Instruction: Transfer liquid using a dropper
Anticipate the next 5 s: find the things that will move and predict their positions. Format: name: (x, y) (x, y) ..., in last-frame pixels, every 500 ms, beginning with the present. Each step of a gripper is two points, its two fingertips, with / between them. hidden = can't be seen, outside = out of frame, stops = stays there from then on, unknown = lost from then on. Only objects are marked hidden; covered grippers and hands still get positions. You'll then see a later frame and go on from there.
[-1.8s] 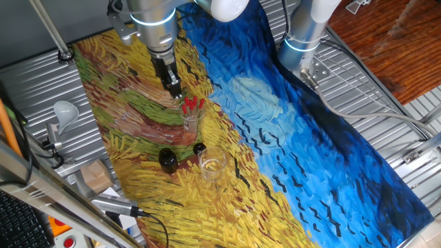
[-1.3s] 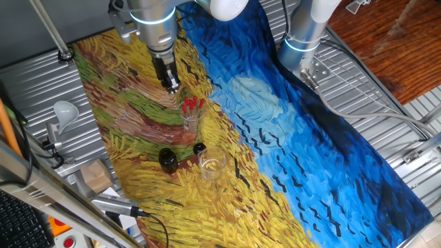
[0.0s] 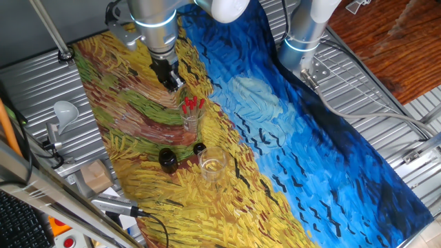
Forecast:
gripper: (171, 92)/(171, 92) (168, 91)/(168, 91) (158, 88)/(158, 88) (161, 87)/(161, 87) (161, 87)/(161, 87) (171, 89)/(171, 89) (187, 93)/(187, 93) (189, 93)/(189, 93) (195, 92)/(195, 92) (202, 94)/(196, 91) (207, 99)/(198, 93)

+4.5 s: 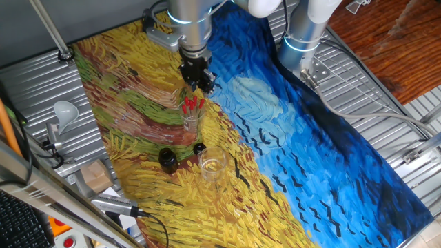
glass dropper with red bulb: (197, 116) (197, 116) (197, 116) (197, 117) (197, 117) (196, 117) (196, 117) (196, 116) (195, 112) (195, 106) (194, 99)
gripper: (202, 94)/(196, 91) (208, 99)/(198, 93) (209, 101)/(200, 96) (207, 101)/(202, 99) (206, 102)/(202, 99) (205, 103)/(200, 100) (204, 103)/(200, 100) (202, 102)/(202, 101) (202, 97)/(202, 97) (202, 91)/(202, 90) (198, 83)/(198, 83)

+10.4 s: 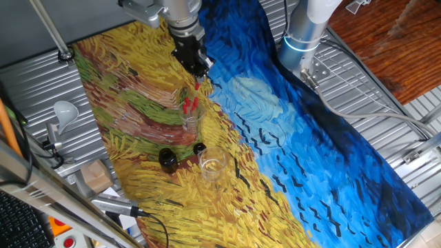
glass dropper with red bulb: (194, 95) (182, 108) (175, 116) (175, 118) (174, 121) (173, 124) (173, 129) (172, 134) (172, 135) (172, 137) (173, 139)
gripper: (198, 79)/(198, 79) (188, 91)/(188, 91) (179, 102)/(178, 102) (178, 103)/(178, 102) (178, 103)/(178, 103) (176, 111)/(176, 111) (176, 116)/(176, 116) (175, 121)/(175, 121) (175, 124)/(175, 123) (175, 126)/(175, 126) (175, 127)/(174, 127)

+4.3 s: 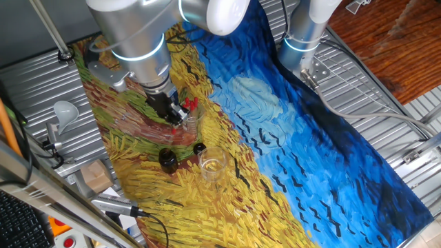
glass dropper with red bulb: (172, 136) (173, 139) (173, 141) (173, 143) (173, 145) (173, 146) (173, 146) (173, 147) (171, 149) (169, 152) (168, 153)
gripper: (175, 125)/(175, 125) (175, 127)/(174, 127) (175, 129)/(174, 129) (176, 132)/(176, 132) (176, 134)/(176, 134) (177, 135)/(176, 135) (177, 136)/(177, 135) (176, 136)/(176, 136) (174, 138)/(173, 138) (172, 141)/(172, 141) (171, 143)/(171, 142)

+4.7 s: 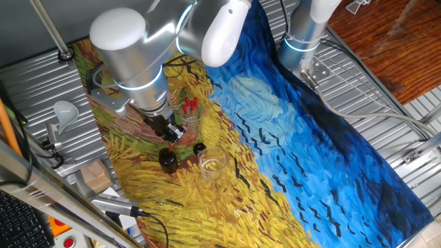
gripper: (172, 141)/(172, 141) (171, 143)/(171, 143) (169, 143)/(169, 143) (166, 145)/(166, 144) (166, 145)/(165, 145) (165, 145)/(165, 145) (167, 146)/(164, 144) (167, 146)/(162, 143) stops

